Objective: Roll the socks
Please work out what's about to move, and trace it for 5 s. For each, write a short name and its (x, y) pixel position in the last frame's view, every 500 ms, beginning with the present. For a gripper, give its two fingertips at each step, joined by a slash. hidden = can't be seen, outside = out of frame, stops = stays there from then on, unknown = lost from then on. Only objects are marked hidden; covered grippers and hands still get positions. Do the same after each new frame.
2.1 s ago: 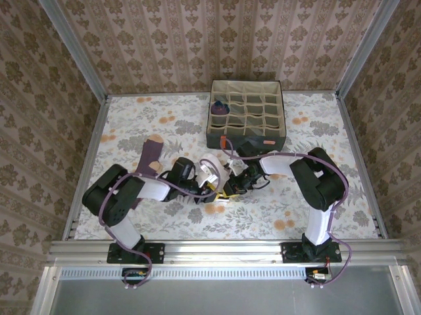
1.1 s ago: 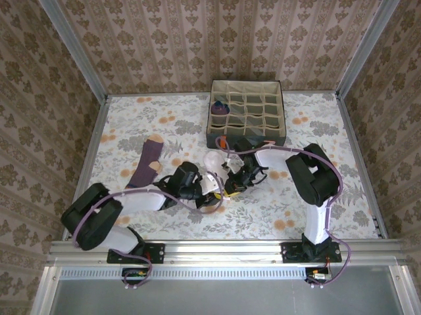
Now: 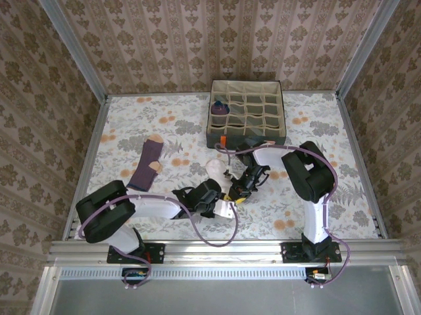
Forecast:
robot's left gripper: (224, 200)/(223, 205) (230, 201)/(230, 201) (230, 199)/(230, 199) (230, 199)/(230, 199) (222, 196)/(223, 199) (225, 195)/(225, 204) (229, 198)/(229, 199) (230, 197)/(230, 197) (229, 196)/(229, 196) (228, 196)/(228, 196) (221, 193)/(223, 199)
robot's right gripper: (232, 204)/(232, 204) (234, 201)/(240, 202) (239, 195)/(246, 195) (235, 195)/(240, 195) (236, 196)/(236, 196) (236, 196)/(236, 196) (235, 196)/(237, 196) (237, 192)/(243, 192) (235, 192)/(242, 191) (237, 195)/(238, 195) (238, 196)/(238, 196)

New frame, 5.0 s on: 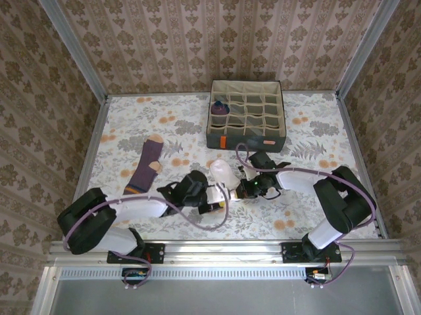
robot's left gripper: (222, 194)/(223, 201) (228, 195)/(228, 203) (229, 196)/(229, 196) (231, 197)/(231, 197) (232, 197)/(232, 197) (229, 197)/(230, 199) (228, 192)/(230, 203) (231, 198)/(231, 198) (229, 195)/(229, 195) (229, 197)/(229, 197) (226, 194)/(226, 194)
robot's right gripper: (238, 196)/(238, 196) (238, 196)/(238, 196) (237, 196)/(243, 196) (237, 190)/(244, 189) (236, 193)/(243, 192) (239, 194)/(239, 194) (239, 194)/(239, 194) (237, 195)/(241, 195) (236, 187)/(241, 187) (229, 187)/(234, 186) (229, 192)/(234, 191)

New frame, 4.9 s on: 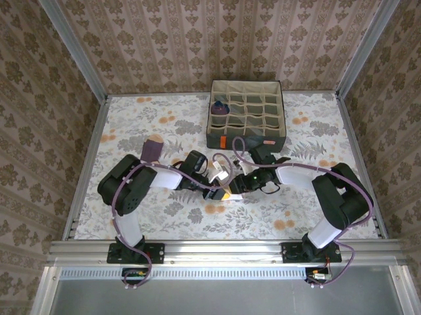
robot's left gripper: (226, 195)/(226, 195) (225, 194)/(225, 194) (218, 191)/(219, 194) (219, 191)/(220, 198) (225, 192)/(224, 198) (228, 192)/(228, 192) (231, 188)/(231, 188) (230, 187)/(230, 187) (228, 187)/(228, 188) (223, 184)/(224, 191) (229, 184)/(229, 193)
robot's right gripper: (229, 191)/(235, 190) (230, 193)/(232, 192) (230, 190)/(230, 190) (229, 191)/(229, 191) (228, 191)/(229, 191) (232, 190)/(238, 189) (240, 187)/(247, 187) (237, 184)/(244, 184) (234, 183)/(237, 184) stops

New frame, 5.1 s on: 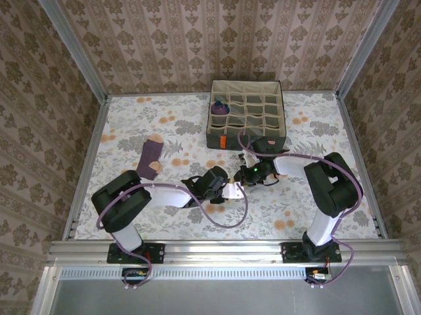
robot's left gripper: (230, 186)/(230, 189) (228, 188)/(228, 188) (228, 193)/(228, 193) (225, 195)/(225, 195) (227, 192)/(227, 192) (228, 191)/(228, 191) (228, 189)/(228, 189) (226, 188)/(226, 188) (217, 183)/(219, 190) (222, 186)/(223, 194) (223, 187)/(223, 187)
robot's right gripper: (234, 184)/(236, 185) (240, 180)/(246, 181) (216, 175)/(220, 175) (222, 183)/(225, 183) (225, 181)/(230, 181) (235, 170)/(242, 170) (235, 186)/(242, 185) (230, 186)/(233, 186) (228, 185)/(230, 185) (228, 185)/(230, 185) (231, 184)/(239, 184)

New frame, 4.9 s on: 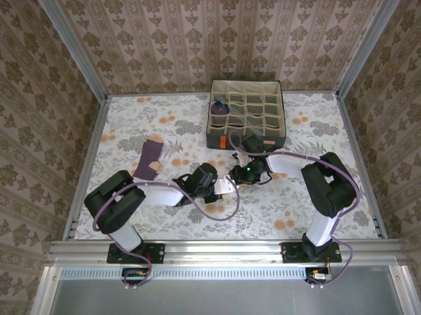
robot's left gripper: (224, 187)/(224, 187) (224, 186)/(224, 186) (227, 189)/(227, 189) (221, 183)/(223, 189) (222, 188)/(223, 197) (226, 186)/(227, 187) (226, 184)/(226, 185) (228, 185)/(228, 185) (222, 186)/(223, 190) (218, 186)/(220, 195) (222, 185)/(223, 192)

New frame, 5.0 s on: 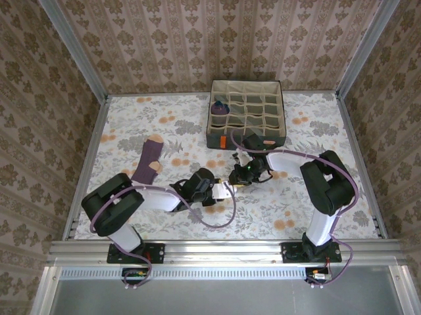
white sock: (228, 188) (228, 186) (229, 184) (229, 182) (229, 182) (228, 182) (227, 182) (232, 164) (237, 144) (241, 127) (241, 119)
robot's left gripper: (222, 185)/(223, 192) (222, 185)/(222, 185) (222, 183)/(223, 183) (224, 182)/(224, 182) (225, 182)/(225, 183) (225, 185)/(225, 185) (222, 184)/(224, 187) (204, 157)/(215, 170) (186, 144)/(202, 155) (203, 121)/(211, 124) (208, 125)/(214, 127)
robot's right gripper: (230, 185)/(233, 185) (235, 176)/(244, 178) (236, 176)/(245, 180) (229, 175)/(238, 181) (227, 174)/(237, 182) (226, 174)/(236, 183) (228, 175)/(229, 176) (230, 156)/(231, 156) (241, 132)/(242, 131) (242, 112)/(243, 112) (237, 109)/(238, 108)

